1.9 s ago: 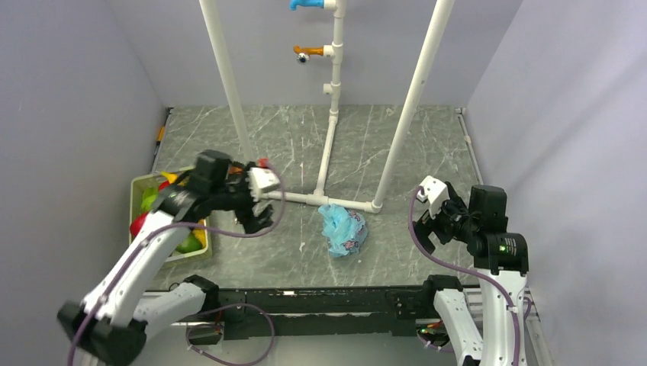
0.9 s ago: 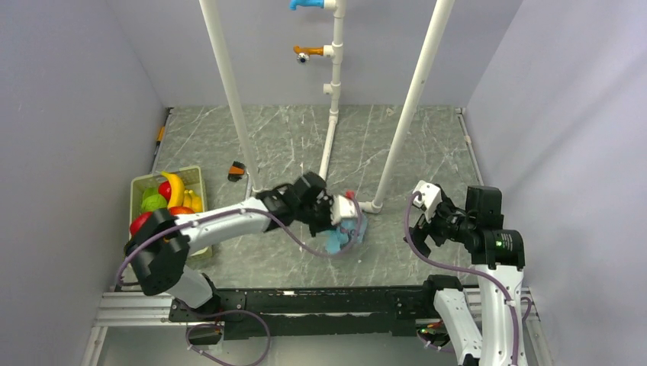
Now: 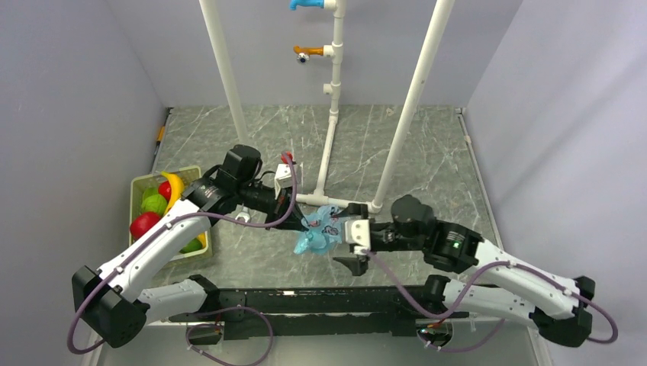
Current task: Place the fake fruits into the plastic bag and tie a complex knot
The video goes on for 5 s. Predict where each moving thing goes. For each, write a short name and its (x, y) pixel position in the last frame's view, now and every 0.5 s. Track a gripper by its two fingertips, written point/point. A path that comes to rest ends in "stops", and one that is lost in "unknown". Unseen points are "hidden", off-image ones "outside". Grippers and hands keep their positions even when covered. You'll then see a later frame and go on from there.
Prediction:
light blue plastic bag: (323, 230) (303, 229) (327, 234) (313, 232) (304, 232) (296, 232) (298, 222) (287, 217) (275, 217) (282, 206) (295, 212)
robot's left gripper: (309, 229)/(309, 229) (282, 226)/(282, 226) (249, 184)/(259, 218) (285, 200)/(294, 231) (273, 209)/(273, 209) (275, 216)/(275, 216) (258, 198)/(258, 198) (242, 173)/(253, 212) (273, 203)/(265, 238) (284, 232)/(283, 234) (246, 208)/(246, 208)
robot's right gripper: (334, 256)/(332, 217) (326, 231)/(326, 231) (336, 220)/(336, 219) (324, 216)/(324, 216) (327, 228)/(334, 193) (324, 242)/(328, 207) (328, 223)/(328, 222) (330, 219)/(330, 218) (307, 226)/(307, 226) (304, 231)/(305, 231) (338, 241)/(339, 240)

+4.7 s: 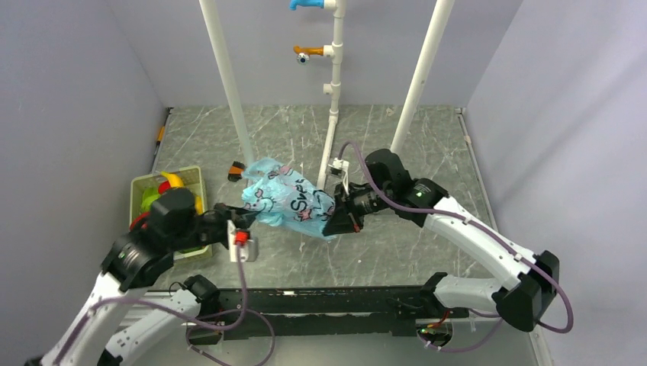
light blue plastic bag: (288, 199) (300, 219) (300, 216) (292, 203) (297, 208) (297, 205) (297, 201) (298, 222) (305, 230) (315, 229) (323, 237)
robot's left gripper: (261, 211)/(261, 211) (239, 209)/(239, 209) (229, 185)/(252, 199) (259, 178)/(268, 200) (285, 186)/(296, 209) (291, 199)/(303, 221) (263, 194)/(263, 194) (272, 215)/(272, 215) (288, 217)/(288, 217) (270, 191)/(275, 223) (267, 229)/(267, 229)
robot's right gripper: (324, 232)/(324, 231) (345, 242)/(345, 241) (338, 240)/(338, 239) (325, 229)/(325, 228) (322, 232)/(322, 232) (324, 232)/(324, 232) (344, 231)/(344, 231) (341, 227)/(350, 197) (294, 245)/(292, 213) (314, 218)/(314, 217) (320, 205)/(320, 205)

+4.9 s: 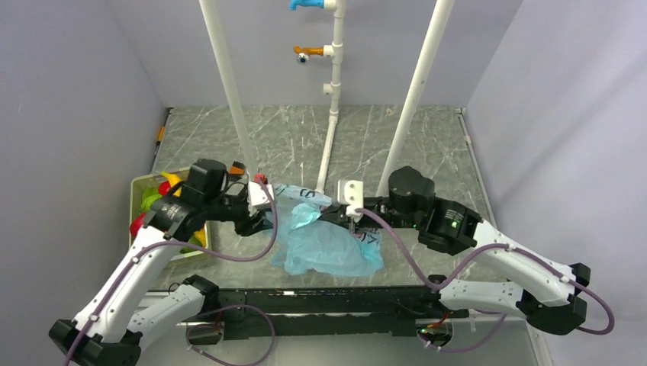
light blue plastic bag: (323, 236) (322, 241) (320, 246) (314, 250) (299, 237) (303, 240) (303, 243) (310, 239) (318, 235) stops
robot's left gripper: (273, 211)/(275, 225) (245, 234)/(245, 234) (273, 185)/(276, 227) (294, 206)/(294, 209) (275, 196)/(275, 196) (276, 200)/(276, 200) (276, 201)/(276, 201) (257, 189)/(257, 189) (280, 191)/(280, 191) (309, 193)/(309, 193) (268, 199)/(271, 232)
robot's right gripper: (315, 215)/(315, 214) (345, 186)/(345, 186) (313, 207)/(313, 206) (300, 220)/(300, 219) (342, 235)/(346, 201) (351, 217)/(359, 197) (349, 226)/(357, 202) (371, 216)/(371, 216) (363, 226)/(370, 191) (309, 220)/(312, 198) (331, 209)/(332, 208)

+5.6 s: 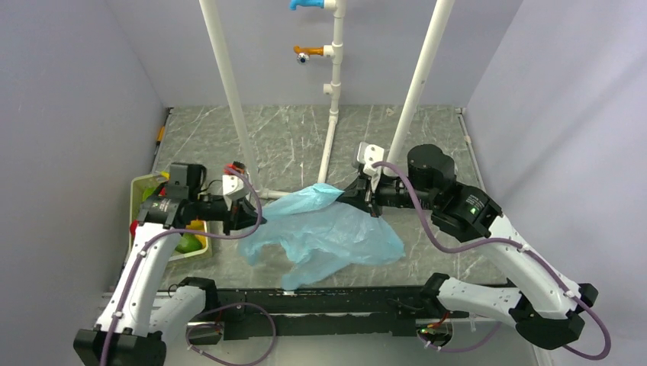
light blue plastic bag: (321, 234) (303, 233) (293, 224) (294, 217) (294, 220) (298, 227) (301, 242) (301, 255) (303, 259) (310, 254) (318, 243)
robot's left gripper: (266, 220)/(266, 220) (259, 214)/(259, 215) (241, 186)/(253, 214) (270, 250)/(261, 281) (266, 246)/(259, 273) (247, 252)/(247, 252) (257, 249)/(248, 274) (254, 223)/(257, 255) (267, 217)/(275, 238) (289, 224)/(289, 224) (293, 223)/(293, 223)
robot's right gripper: (337, 195)/(337, 195) (338, 197)/(338, 196) (351, 224)/(361, 194) (345, 278)/(338, 244) (343, 260)/(341, 247) (364, 241)/(364, 240) (373, 269)/(368, 242) (334, 253)/(330, 223) (337, 256)/(336, 226) (315, 292)/(303, 258) (306, 300)/(294, 274)

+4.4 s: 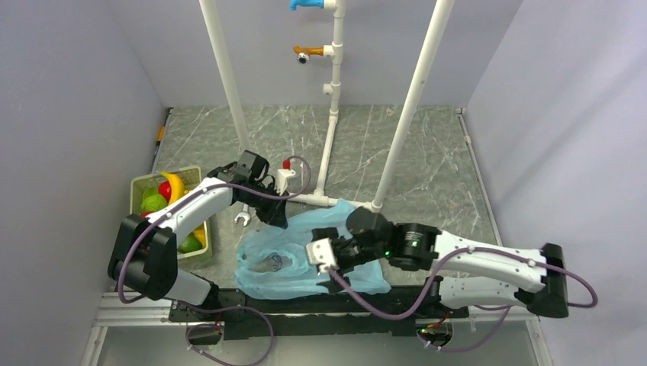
light blue plastic bag: (308, 256) (318, 243) (314, 243) (313, 240) (317, 236) (320, 232) (321, 236) (306, 230) (286, 232) (283, 229) (288, 227)
robot's left gripper: (287, 226)/(287, 226) (293, 222)/(293, 222) (272, 214)/(272, 214) (253, 223)/(253, 223) (256, 176)/(270, 196) (243, 215)/(255, 240) (249, 225)/(249, 225) (255, 197)/(255, 197) (236, 170)/(244, 190) (245, 177)/(263, 204) (248, 177)/(248, 177)
robot's right gripper: (317, 283)/(307, 249) (300, 300)/(287, 271) (331, 291)/(331, 291) (365, 296)/(364, 296) (353, 286)/(353, 285) (349, 297)/(337, 264) (321, 257)/(326, 218) (264, 221)/(275, 182) (272, 193)/(272, 192) (274, 191)/(274, 190) (308, 182)/(308, 181)

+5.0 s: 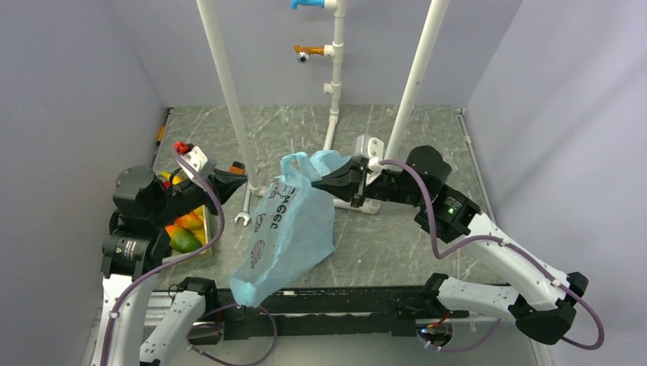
light blue plastic bag: (289, 226) (295, 237) (288, 233) (278, 225) (274, 222) (273, 228) (272, 242) (258, 229) (262, 229) (278, 225) (284, 221)
robot's left gripper: (247, 176)/(247, 176) (265, 187)/(277, 214) (267, 198)/(267, 198) (264, 186)/(264, 186) (268, 188)/(268, 188) (269, 194)/(269, 194) (264, 174)/(264, 174) (234, 148)/(253, 171) (267, 190)/(268, 196) (275, 260)/(263, 292) (278, 198)/(280, 234)
robot's right gripper: (311, 183)/(311, 182) (301, 188)/(301, 187) (325, 179)/(325, 178) (319, 191)/(329, 163) (285, 192)/(296, 158) (288, 184)/(303, 149) (289, 182)/(289, 182) (304, 203)/(304, 203) (303, 191)/(303, 191) (314, 174)/(314, 174) (314, 177)/(314, 176)

